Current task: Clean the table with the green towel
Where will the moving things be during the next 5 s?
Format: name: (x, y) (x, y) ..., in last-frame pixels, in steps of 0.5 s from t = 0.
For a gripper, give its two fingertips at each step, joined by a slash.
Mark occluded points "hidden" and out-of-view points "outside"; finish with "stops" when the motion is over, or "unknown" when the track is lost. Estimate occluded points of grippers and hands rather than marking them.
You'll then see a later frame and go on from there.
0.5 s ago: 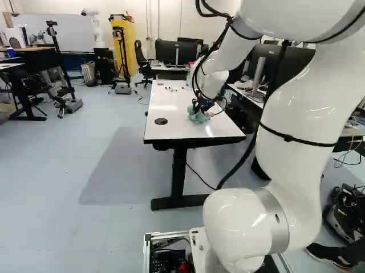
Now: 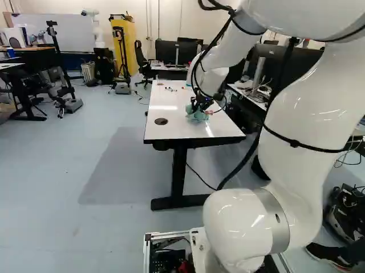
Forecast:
green towel: (197, 113) (190, 114) (184, 116) (176, 116) (167, 115) (162, 116) (161, 121) stops
robot's right gripper: (194, 114)/(197, 114) (191, 115)/(193, 115) (183, 116)/(186, 116) (174, 116)/(177, 116) (165, 116)/(168, 116) (160, 116)/(163, 116) (155, 116)/(168, 115) (150, 115)/(173, 113) (151, 115)/(173, 113) (153, 115)/(175, 113) (158, 116)/(180, 114)

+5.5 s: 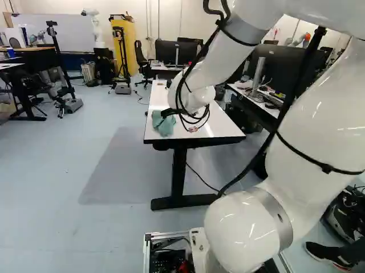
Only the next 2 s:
robot's right gripper: (165, 117)/(187, 116) (174, 119)/(197, 118) (181, 122)/(205, 121) (185, 124)/(209, 123) (187, 125)/(212, 124)

